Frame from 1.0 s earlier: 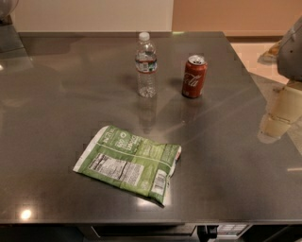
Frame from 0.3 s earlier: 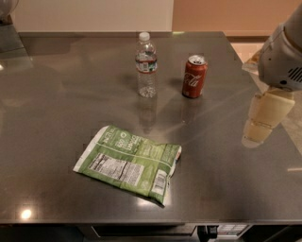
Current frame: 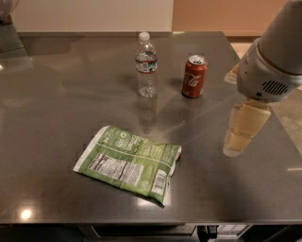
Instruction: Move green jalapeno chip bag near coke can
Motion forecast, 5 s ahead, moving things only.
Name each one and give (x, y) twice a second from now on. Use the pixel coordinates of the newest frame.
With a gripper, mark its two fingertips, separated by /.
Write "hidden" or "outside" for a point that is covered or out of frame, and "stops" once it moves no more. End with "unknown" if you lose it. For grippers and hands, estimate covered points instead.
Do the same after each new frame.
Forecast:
green jalapeno chip bag: (129, 164) (129, 164) (129, 164) (129, 164) (129, 164) (129, 164) (129, 164) (130, 159) (140, 144) (161, 125) (184, 109)
robot gripper: (231, 153)/(226, 79) (203, 167)/(200, 94) (177, 180)/(176, 106) (166, 190)/(164, 116) (162, 195)/(158, 121) (161, 197)/(156, 125) (158, 190)/(154, 134) (159, 183)/(154, 144) (168, 161)/(165, 149) (188, 142)/(186, 130) (211, 123)/(208, 112)

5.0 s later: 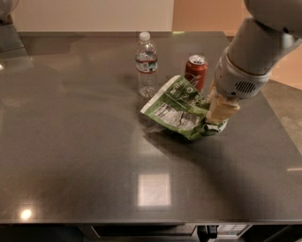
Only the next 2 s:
green jalapeno chip bag: (184, 109) (196, 103) (201, 101) (201, 104) (201, 115)
robot gripper: (211, 123)/(208, 112) (224, 117)/(220, 104) (228, 114)/(224, 102) (229, 117)/(223, 95) (233, 129)/(221, 77)

